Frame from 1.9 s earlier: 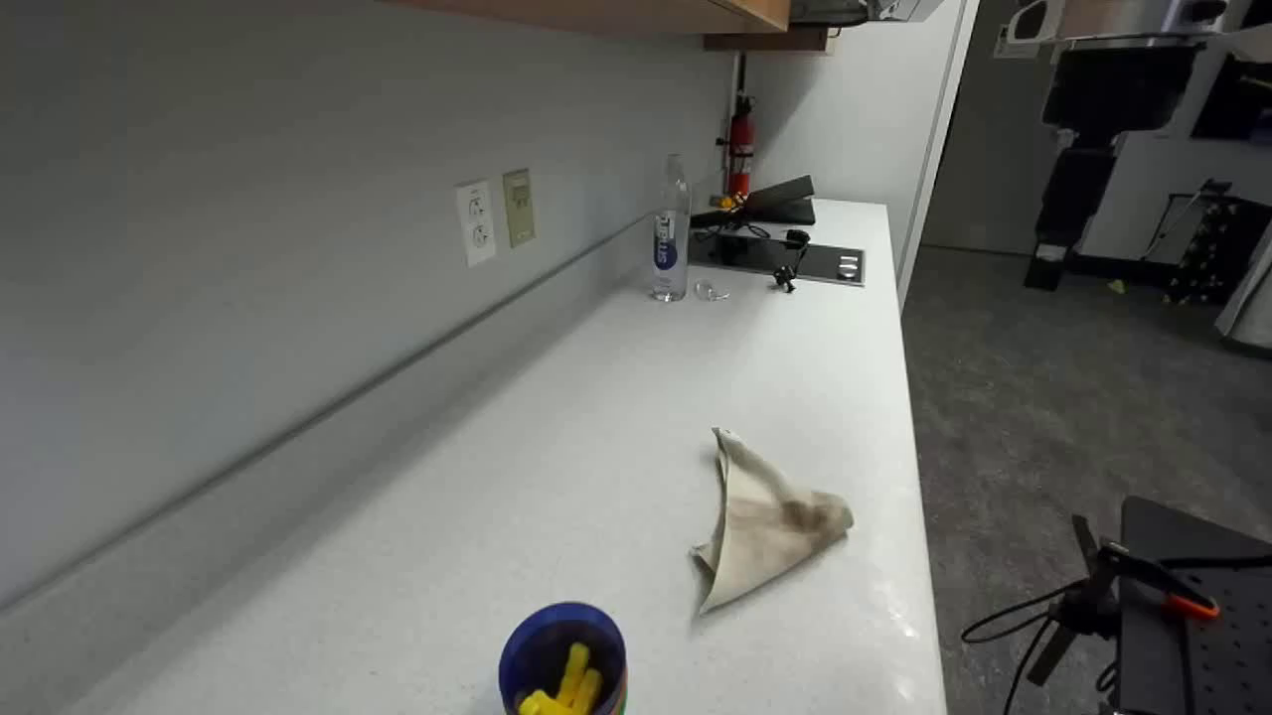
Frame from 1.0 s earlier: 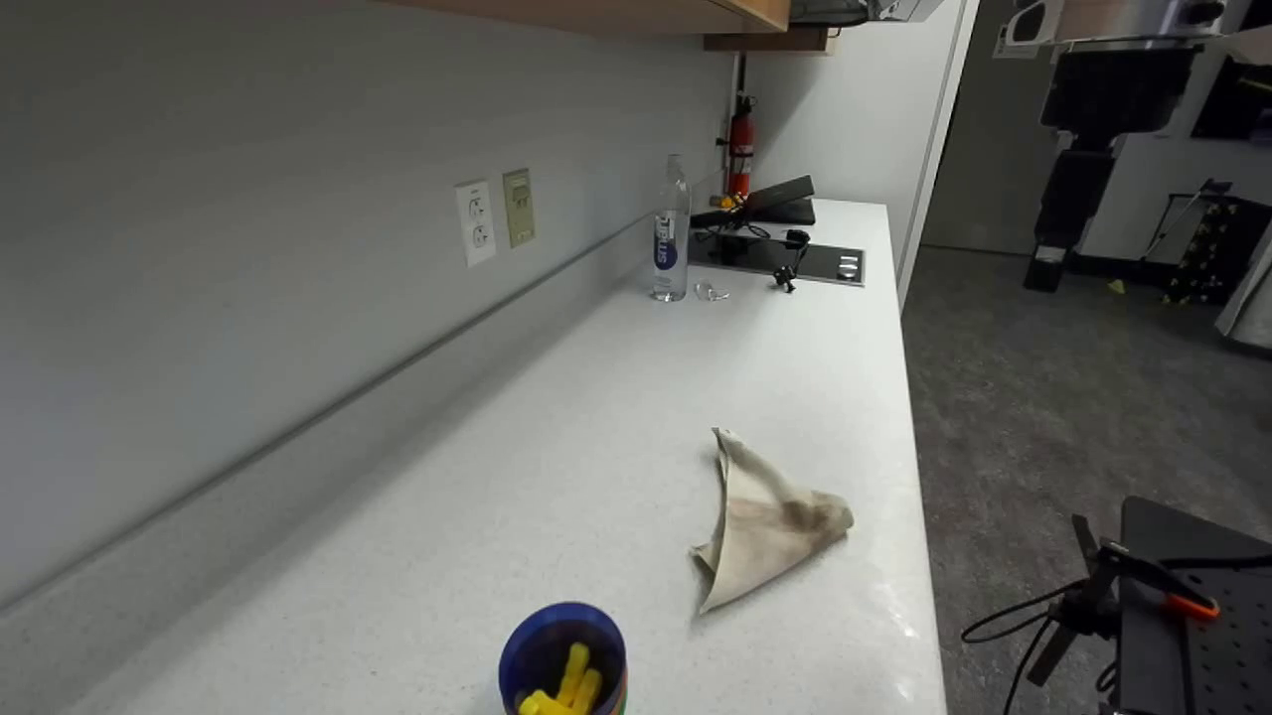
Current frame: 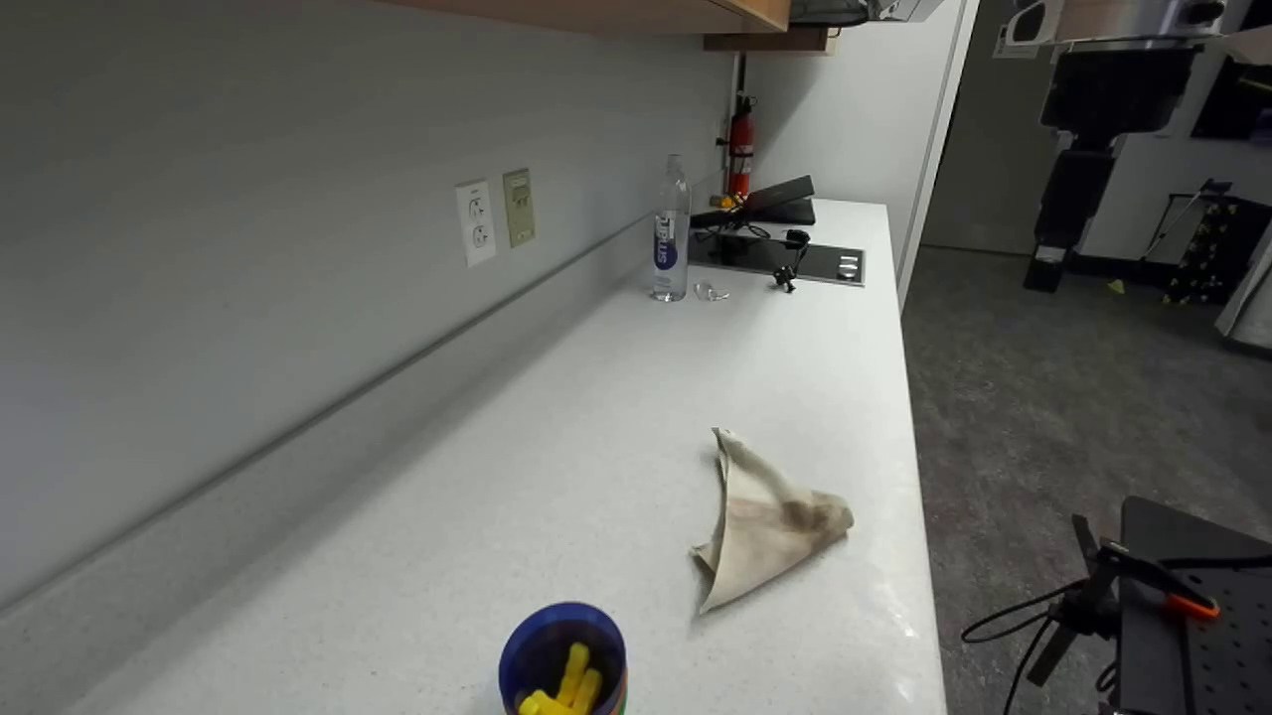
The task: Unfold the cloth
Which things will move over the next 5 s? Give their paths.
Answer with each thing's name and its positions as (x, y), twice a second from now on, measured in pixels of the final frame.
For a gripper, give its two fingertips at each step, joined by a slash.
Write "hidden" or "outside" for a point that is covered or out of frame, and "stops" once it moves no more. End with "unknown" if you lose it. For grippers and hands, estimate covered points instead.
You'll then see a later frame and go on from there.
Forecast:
gripper: (1053, 258)/(1039, 286) (1053, 258)/(1039, 286) (1053, 258)/(1039, 286) (1053, 258)/(1039, 286) (1053, 258)/(1039, 286) (1053, 259)/(1038, 287) (1045, 261)/(1030, 290) (1031, 276)/(1014, 308) (959, 287)/(942, 314) (865, 332)/(848, 357) (849, 346)/(832, 371)

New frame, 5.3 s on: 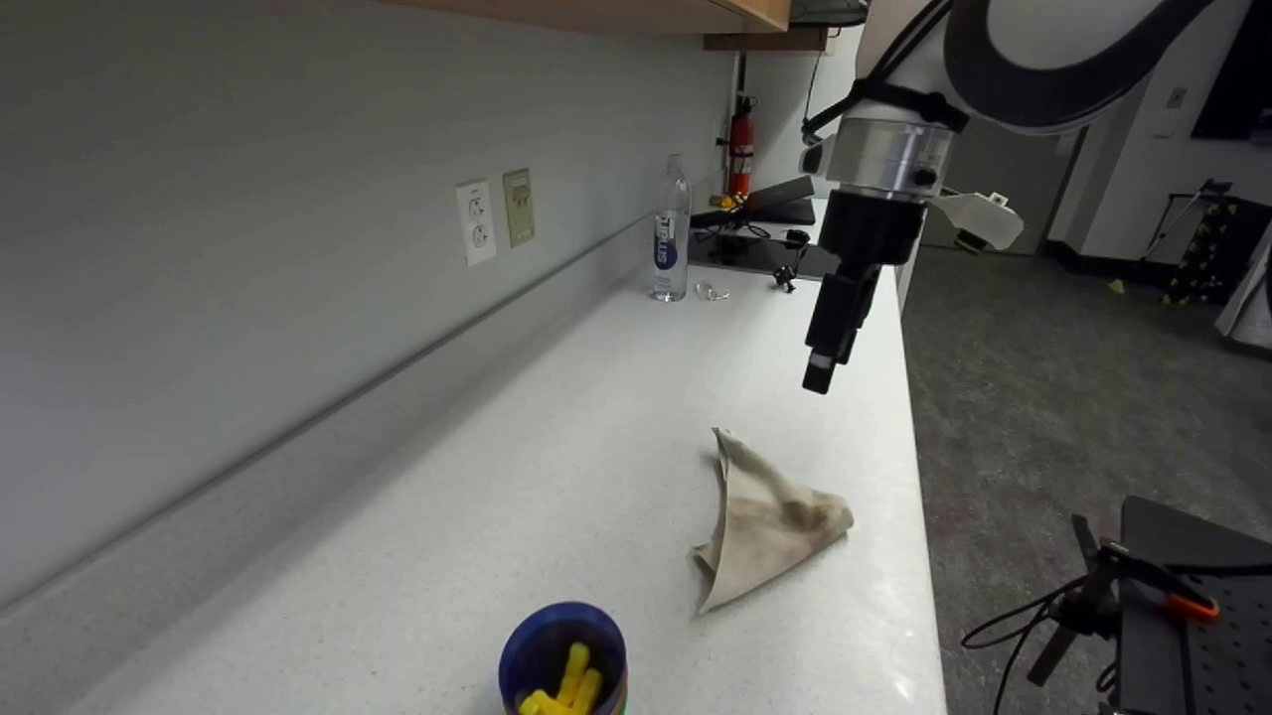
gripper: (837, 360)/(818, 387) (781, 397)/(755, 427) (762, 428)/(734, 456) (762, 433)/(735, 463) (756, 447)/(732, 479) (748, 441)/(724, 470) (745, 439)/(718, 469) (739, 446)/(711, 476) (727, 456)/(701, 481) (724, 449)/(704, 469) (745, 442)/(720, 466)

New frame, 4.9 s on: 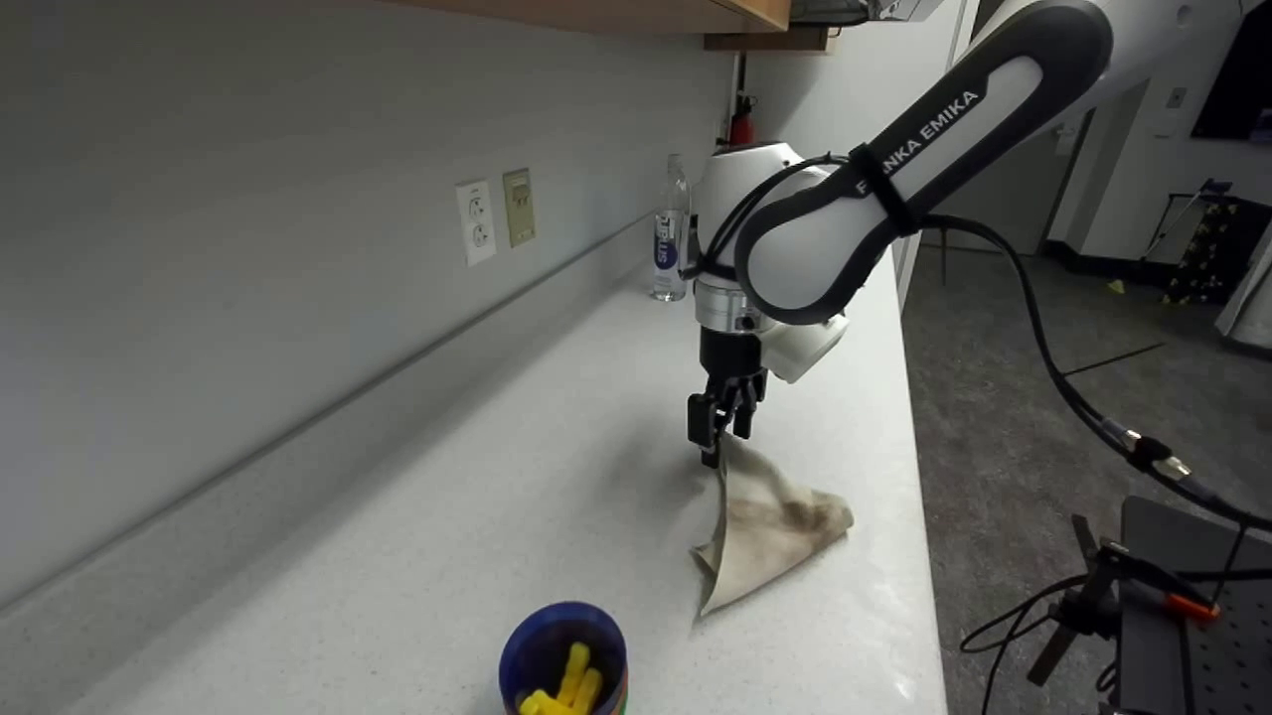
stained beige cloth: (765, 526) (765, 521) (764, 516) (765, 515) (781, 534) (807, 559) (817, 574) (825, 586) stops
gripper: (741, 436)/(712, 463) (743, 467)/(734, 476) (737, 461)/(736, 462) (732, 420)/(731, 421) (799, 497)/(799, 498) (920, 576)/(920, 578) (976, 585)/(986, 606) (988, 540)/(1026, 607) (865, 484)/(878, 547) (805, 512)/(804, 551) (791, 545)/(790, 548)

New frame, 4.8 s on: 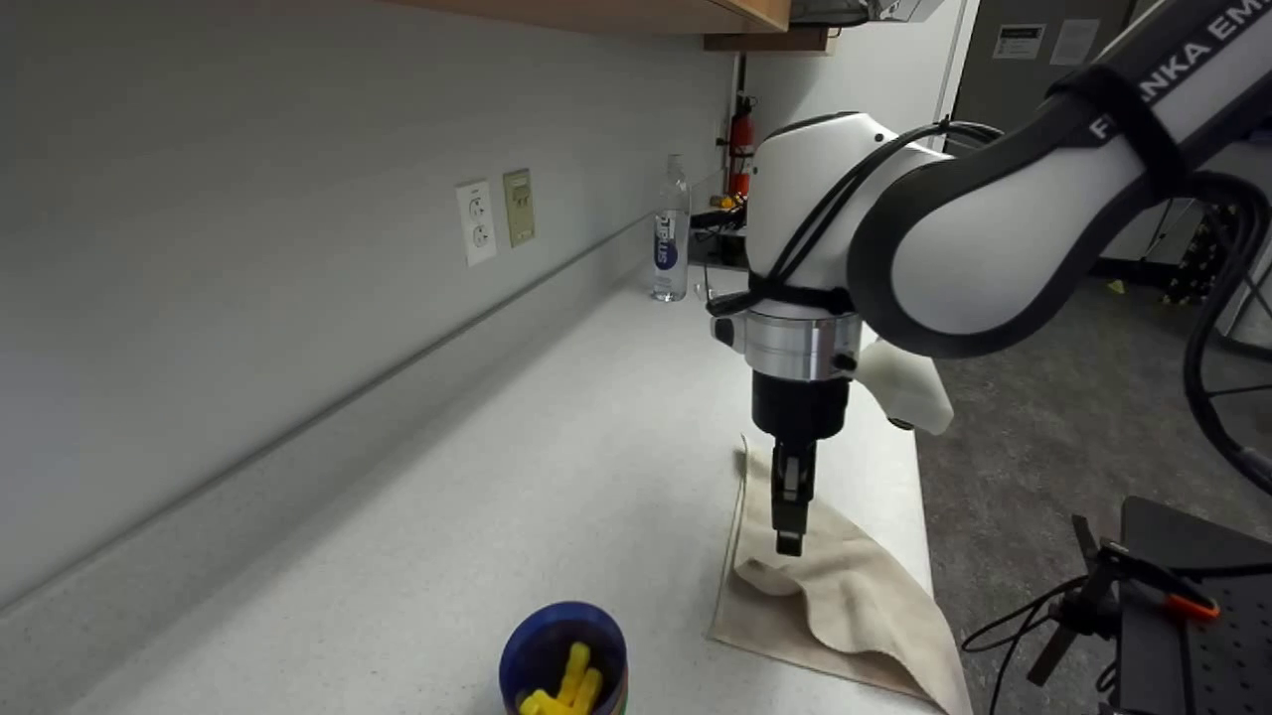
stained beige cloth: (825, 586) (825, 586) (822, 582) (821, 580) (821, 580) (821, 580) (821, 580) (819, 578) (788, 562) (753, 542) (733, 530)
gripper: (791, 532)/(789, 550) (795, 552)/(795, 553) (782, 544)/(782, 545) (733, 493)/(733, 494) (684, 460)/(684, 460) (707, 466)/(706, 466) (760, 535)/(760, 536) (773, 560)/(773, 561) (742, 537)/(741, 538) (705, 501)/(704, 501) (708, 498)/(708, 498)

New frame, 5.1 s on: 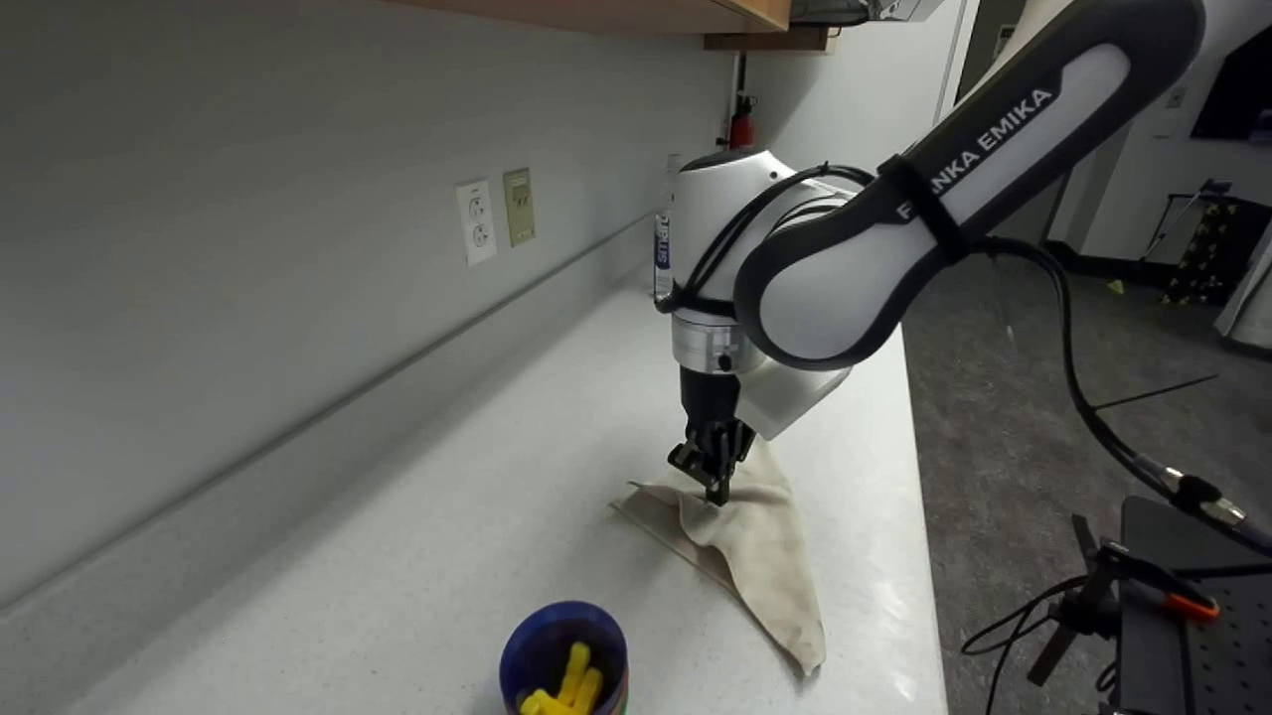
stained beige cloth: (733, 530) (733, 530) (733, 530) (733, 530) (733, 530) (733, 530) (733, 530) (736, 528) (742, 523) (759, 522) (778, 526)
gripper: (718, 498)/(717, 499) (704, 468)/(702, 471) (690, 451)/(659, 479) (686, 462)/(637, 507) (676, 472)/(629, 515) (666, 495)/(646, 513) (658, 497)/(657, 497) (692, 483)/(691, 484) (776, 488)/(775, 489) (841, 477)/(840, 478) (873, 465)/(872, 465)

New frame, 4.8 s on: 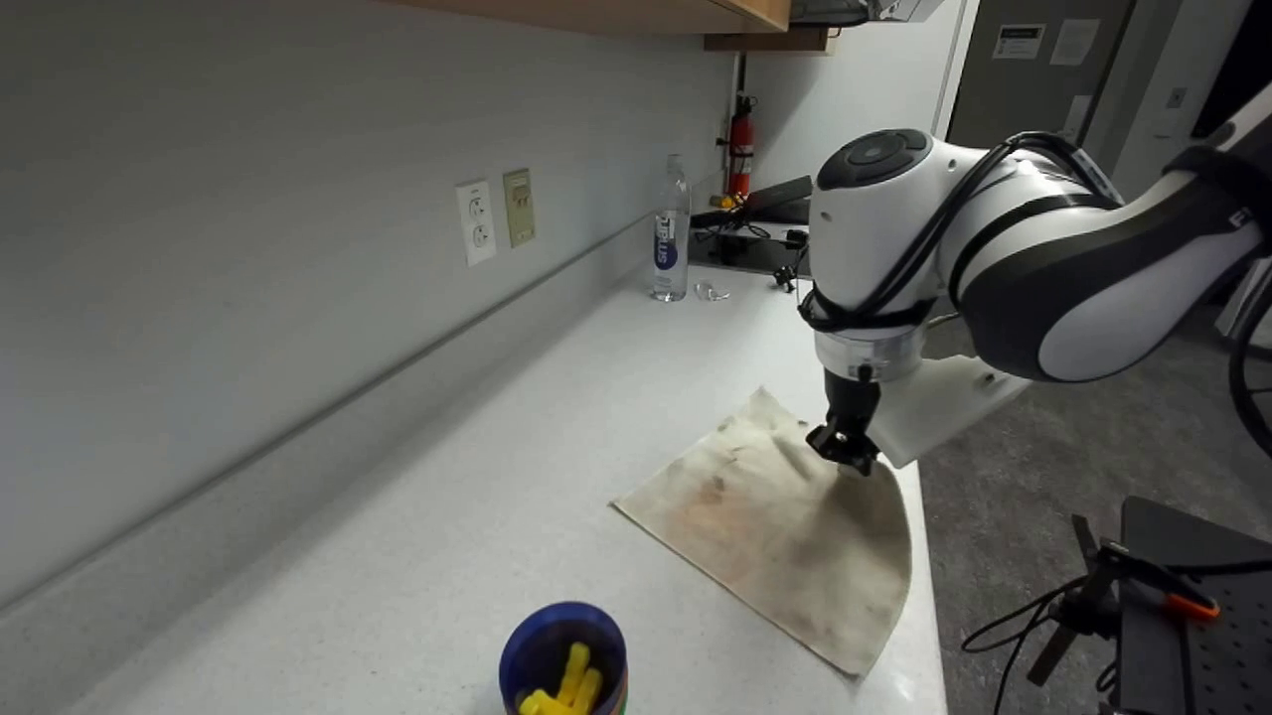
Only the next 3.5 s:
gripper: (863, 466)/(861, 467) (886, 461)/(873, 468) (912, 435)/(860, 465) (915, 422)/(849, 461) (872, 394)/(817, 437) (865, 332)/(826, 378) (888, 294)/(863, 337) (893, 294)/(869, 337)

